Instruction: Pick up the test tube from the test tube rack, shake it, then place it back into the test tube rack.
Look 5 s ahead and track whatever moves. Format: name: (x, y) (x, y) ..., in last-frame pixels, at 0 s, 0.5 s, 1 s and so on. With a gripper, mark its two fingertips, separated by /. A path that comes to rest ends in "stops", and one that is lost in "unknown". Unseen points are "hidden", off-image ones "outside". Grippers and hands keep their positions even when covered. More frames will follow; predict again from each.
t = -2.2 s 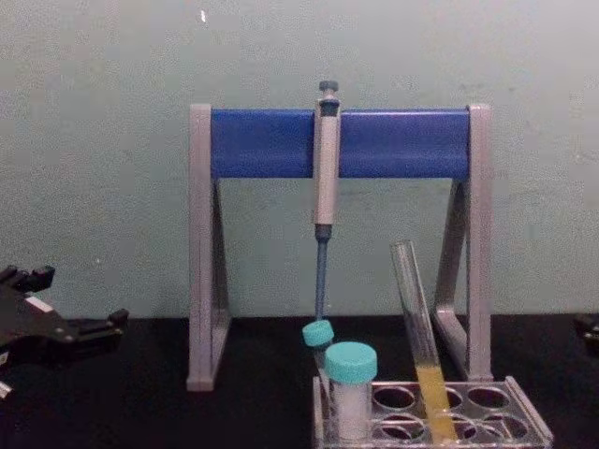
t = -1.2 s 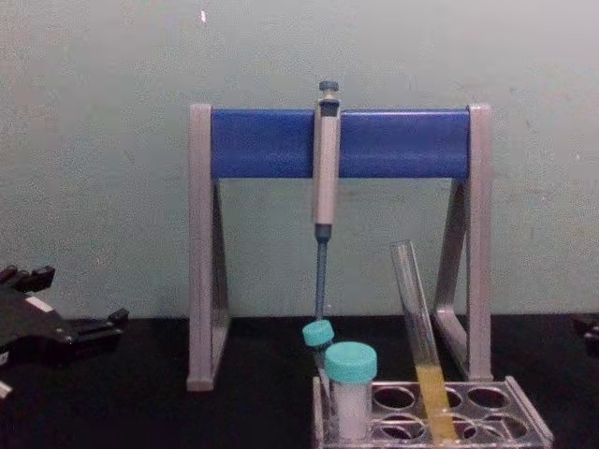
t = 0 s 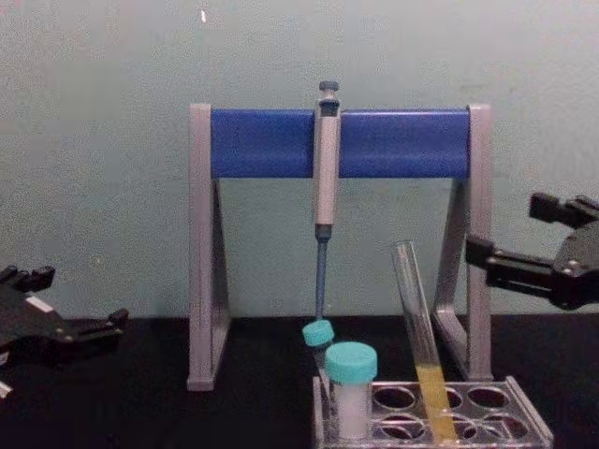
robot's right gripper: (475, 244)/(538, 200) (420, 282)/(474, 238) (391, 304)/(444, 262) (380, 312)/(432, 272) (377, 314)/(428, 278) (380, 315)/(431, 280) (380, 314)/(431, 280) (382, 313)/(429, 281) (394, 304)/(417, 288) (402, 300)/(414, 292) (407, 292)/(419, 284)

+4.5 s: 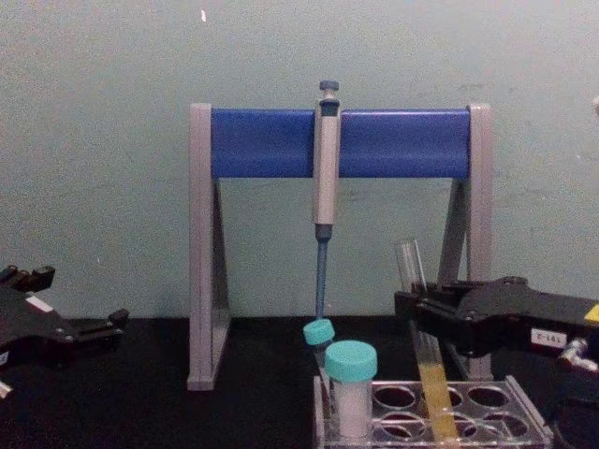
glass test tube with yellow liquid: (427, 344) (431, 338) (447, 270) (480, 218) (474, 202) (462, 215) (526, 235) (551, 208) (484, 202) (475, 222) (512, 230)
robot's right gripper: (402, 300)/(414, 292) (407, 292)/(419, 284) (429, 219)/(442, 213) (472, 147)/(487, 142) (477, 138)/(491, 134) (440, 152)/(453, 147) (521, 174)/(531, 168) (539, 146)/(553, 139) (460, 139)/(473, 134) (444, 165)/(455, 161) (530, 166)/(542, 161)

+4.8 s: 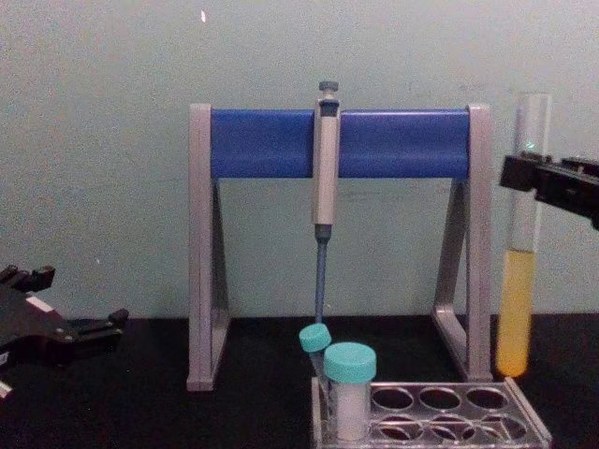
glass test tube with yellow liquid: (523, 234) (496, 225) (469, 216) (462, 208) (468, 200) (474, 191) (481, 213) (469, 238) (459, 259) (452, 279) (445, 300)
robot's right gripper: (506, 167)/(517, 162) (507, 149)/(521, 143) (443, 142)/(456, 137) (480, 167)/(491, 162) (536, 143)/(550, 137) (473, 128)/(487, 123) (468, 153)/(480, 147) (455, 175)/(466, 169) (449, 199)/(460, 193) (440, 221)/(451, 214) (431, 243)/(442, 235)

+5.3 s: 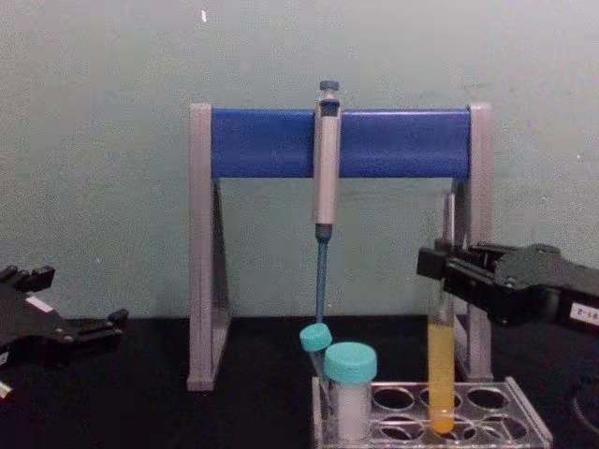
glass test tube with yellow liquid: (442, 313) (438, 326) (436, 337) (436, 343) (437, 345) (432, 345) (425, 345) stops
robot's right gripper: (425, 256)/(437, 248) (421, 270)/(432, 262) (418, 286)/(429, 278) (417, 297)/(428, 289) (417, 300)/(429, 292) (417, 299)/(429, 291) (404, 306)/(436, 282) (398, 312)/(445, 278) (406, 281)/(455, 245) (500, 208)/(570, 187) (523, 311)/(596, 288)

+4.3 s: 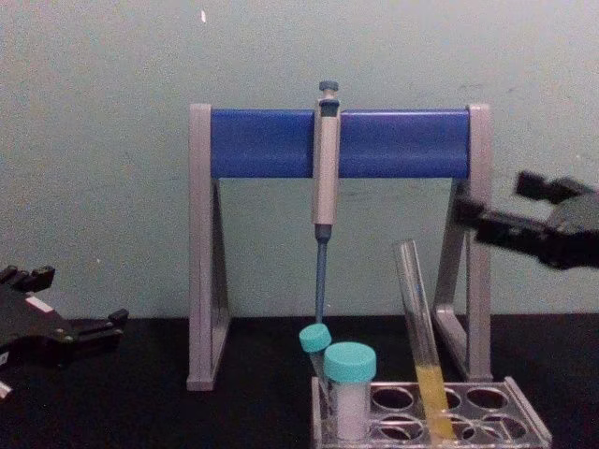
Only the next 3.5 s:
robot's right gripper: (455, 210)/(513, 182) (522, 284)/(595, 260) (521, 317)/(593, 294) (519, 312)/(592, 289) stops

